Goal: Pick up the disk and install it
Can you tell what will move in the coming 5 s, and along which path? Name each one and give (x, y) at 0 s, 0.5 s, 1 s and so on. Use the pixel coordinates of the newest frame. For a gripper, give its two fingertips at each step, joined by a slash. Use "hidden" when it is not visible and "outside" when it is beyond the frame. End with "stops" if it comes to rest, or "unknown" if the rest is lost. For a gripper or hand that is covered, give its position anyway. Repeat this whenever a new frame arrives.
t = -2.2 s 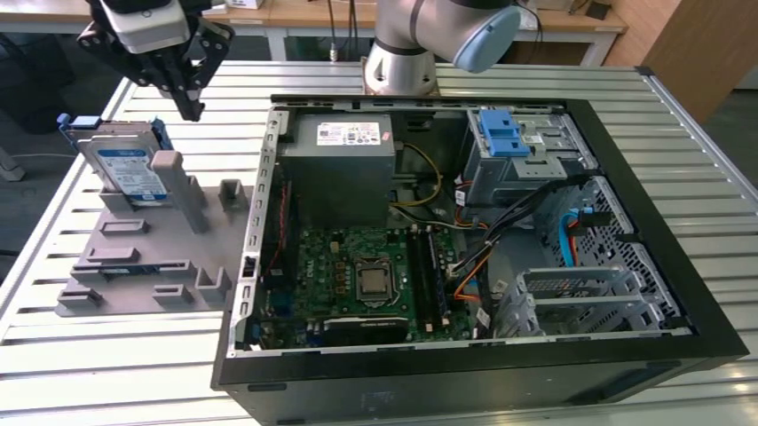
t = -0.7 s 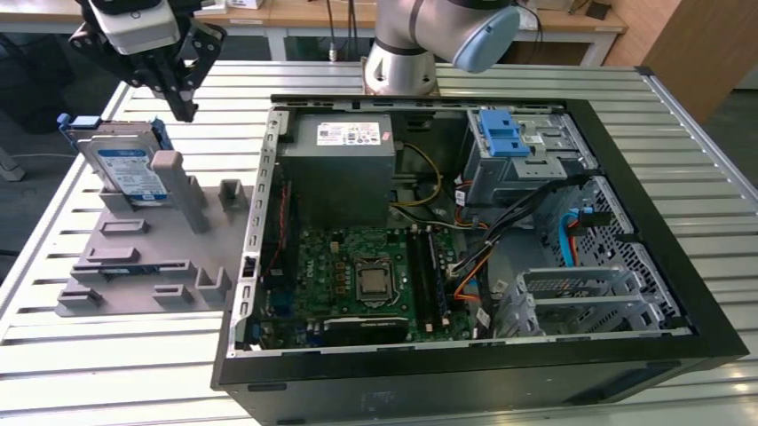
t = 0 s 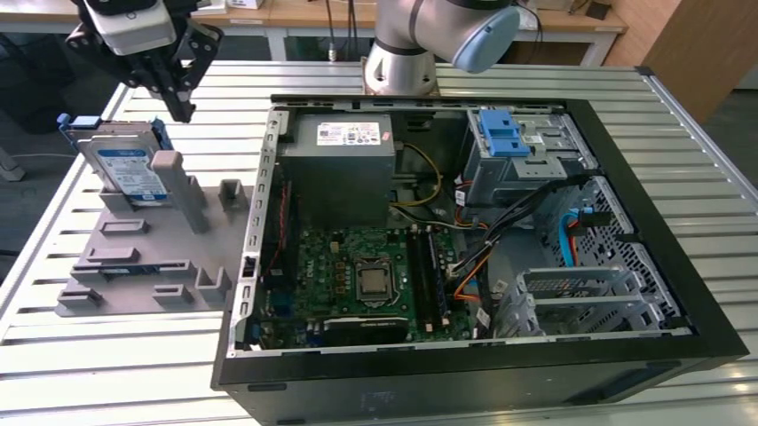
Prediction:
gripper: (188, 119)/(187, 119) (186, 119)/(186, 119) (185, 120)/(184, 120) (183, 120)/(182, 120) (181, 120)/(180, 120) (179, 121)/(179, 121) (177, 121)/(177, 121) (176, 121)/(175, 121) (171, 122)/(171, 122) (163, 120)/(162, 120) (155, 118)/(154, 118)

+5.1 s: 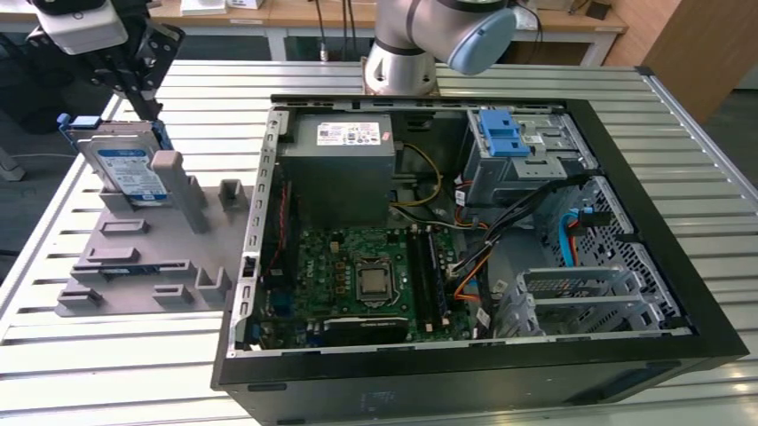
gripper: (154, 117)/(153, 117) (149, 113)/(149, 113) (141, 110)/(141, 110) (131, 108)/(130, 108) (122, 107)/(121, 107) (122, 107)/(121, 107) (114, 106)/(114, 106) (82, 102)/(81, 102) stops

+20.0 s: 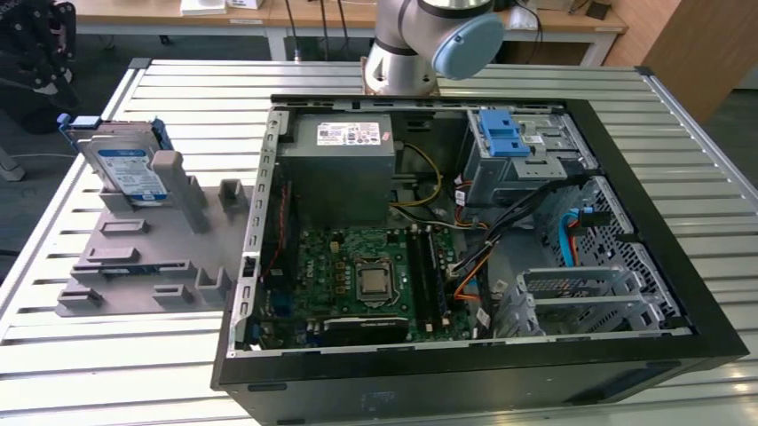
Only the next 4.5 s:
gripper: (70, 108)/(70, 109) (75, 110)/(75, 110) (75, 110)/(74, 111) (80, 106)/(71, 116) (84, 104)/(69, 124) stops

